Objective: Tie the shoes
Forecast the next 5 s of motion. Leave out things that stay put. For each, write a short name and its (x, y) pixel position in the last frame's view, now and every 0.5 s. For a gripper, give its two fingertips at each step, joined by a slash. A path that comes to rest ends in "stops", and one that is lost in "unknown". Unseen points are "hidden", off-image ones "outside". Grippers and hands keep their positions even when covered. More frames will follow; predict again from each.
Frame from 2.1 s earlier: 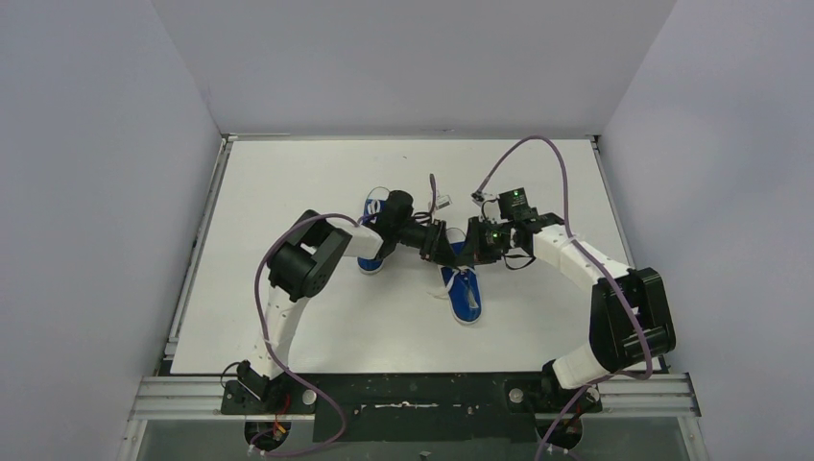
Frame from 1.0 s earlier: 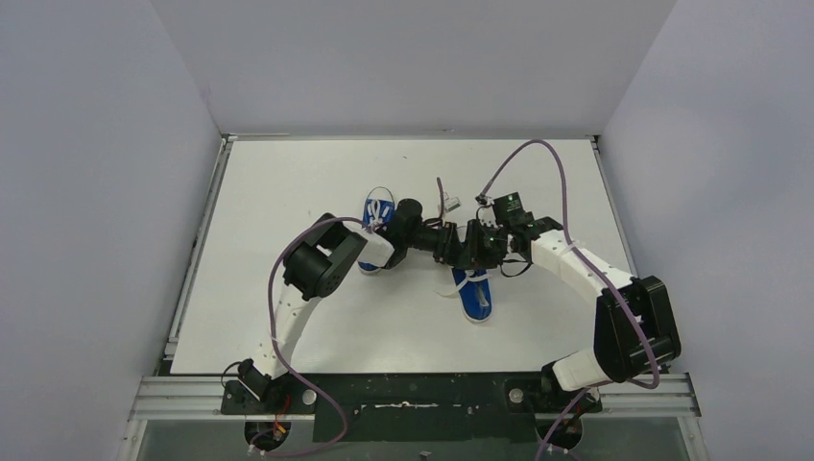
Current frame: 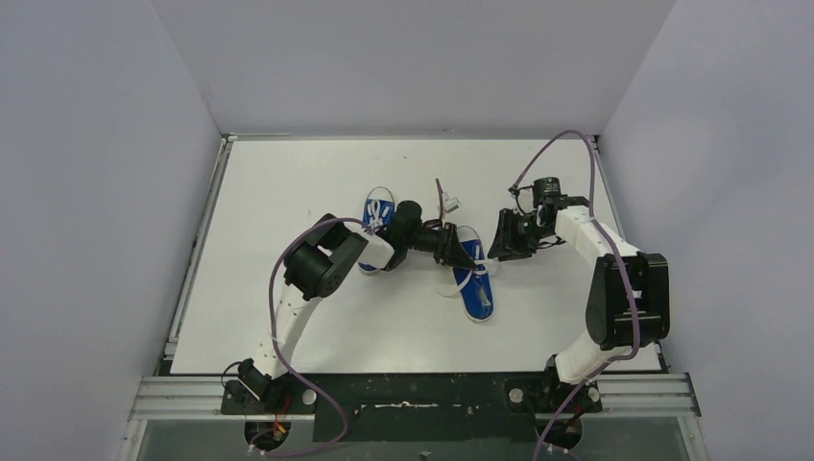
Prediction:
robot's left gripper: (474, 266)/(476, 267) (474, 268)/(476, 269) (473, 268)/(475, 270) (454, 252)/(461, 257) (470, 253)/(473, 268) (471, 259)/(473, 272) (476, 267)/(477, 269) stops
robot's right gripper: (490, 256)/(499, 258) (481, 263)/(491, 266) (481, 267)/(484, 267) (484, 265)/(486, 265) (483, 265)/(485, 265) (482, 265)/(484, 265) (482, 265)/(484, 265) (477, 265)/(479, 265) (462, 266)/(469, 266) (496, 254)/(505, 255) (486, 267)/(490, 267)

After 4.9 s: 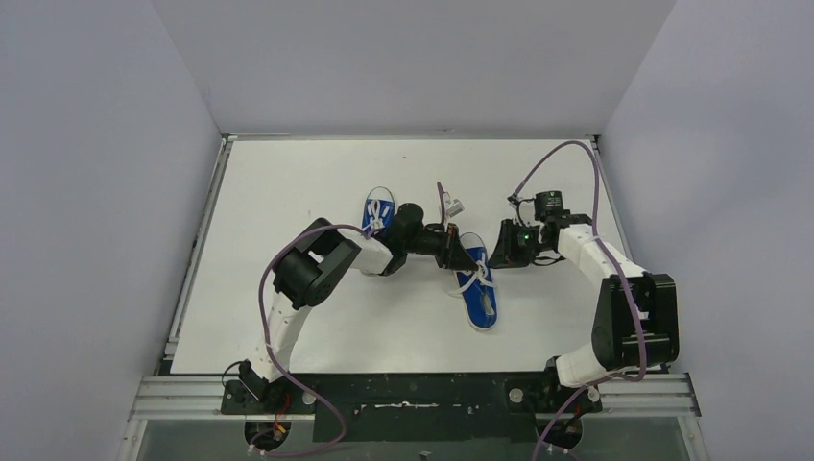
robot's right gripper: (488, 265)/(492, 266) (481, 270)/(484, 270) (475, 269)/(478, 269) (474, 271)/(479, 272) (474, 274)/(480, 275) (474, 275)/(481, 276) (483, 266)/(485, 266) (491, 264)/(493, 264) (489, 254)/(495, 253) (477, 255)/(479, 255) (477, 258)/(481, 258)

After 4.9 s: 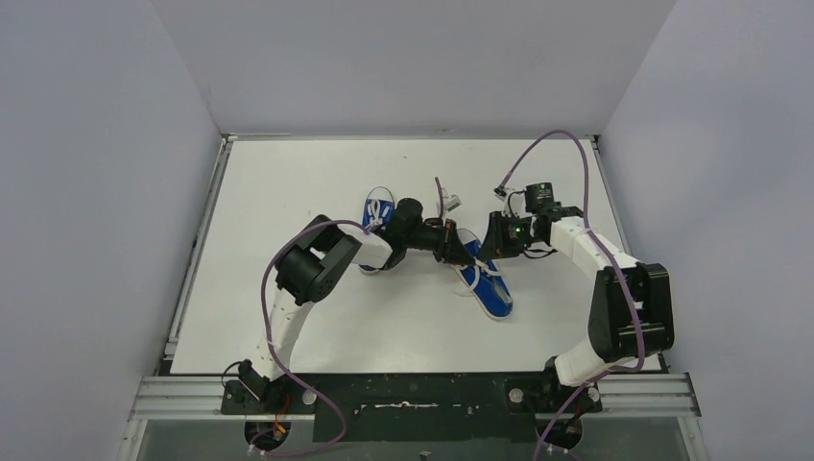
robot's left gripper: (475, 261)/(476, 262) (475, 261)/(476, 262) (476, 261)/(476, 262) (476, 262)/(476, 262) (476, 262)/(476, 262) (475, 261)/(476, 261) (474, 262)/(476, 264) (462, 262)/(465, 265) (466, 250)/(468, 251) (465, 271)/(466, 271) (460, 288)/(461, 288)
robot's right gripper: (477, 257)/(481, 257) (477, 260)/(482, 260) (476, 265)/(482, 264) (475, 262)/(479, 261) (477, 262)/(482, 261) (476, 266)/(481, 264) (478, 262)/(480, 262) (478, 259)/(480, 258) (479, 260)/(481, 260) (493, 256)/(495, 256) (498, 253)/(500, 253)

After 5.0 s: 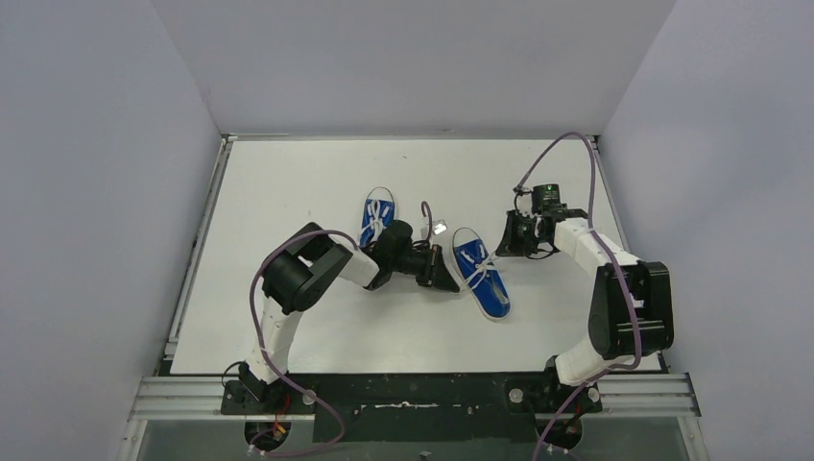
robot's left gripper: (459, 289)/(460, 289) (450, 299)/(451, 299) (448, 296)/(449, 296) (429, 284)/(439, 287) (454, 266)/(464, 272) (466, 276)/(476, 282) (470, 271)/(479, 277) (472, 282)/(473, 282) (456, 302)/(457, 302) (446, 299)/(447, 299) (443, 295)/(444, 296)
robot's right gripper: (498, 253)/(500, 253) (502, 256)/(504, 257) (504, 255)/(506, 255) (503, 253)/(521, 258) (490, 270)/(504, 270) (491, 276)/(503, 276) (490, 276)/(499, 276) (495, 277)/(497, 277) (507, 281)/(510, 281) (522, 278)/(524, 279) (543, 286)/(546, 287)

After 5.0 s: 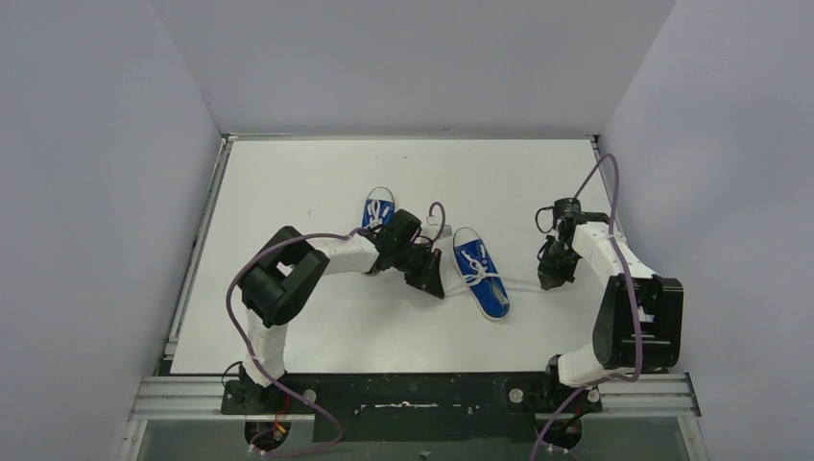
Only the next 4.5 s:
robot's left gripper: (443, 296)/(444, 296) (434, 295)/(442, 299) (442, 282)/(451, 283) (455, 281)/(463, 282) (463, 277)/(471, 278) (466, 283)/(467, 283) (462, 292)/(463, 292) (449, 307)/(450, 307) (404, 270)/(425, 281) (268, 205)/(305, 227)
robot's right gripper: (544, 287)/(546, 288) (494, 253)/(512, 253) (461, 255)/(477, 251) (465, 268)/(479, 264) (474, 264)/(479, 263) (487, 254)/(489, 254) (504, 255)/(506, 255) (517, 254)/(519, 254) (514, 224)/(557, 231) (569, 230)/(621, 237)

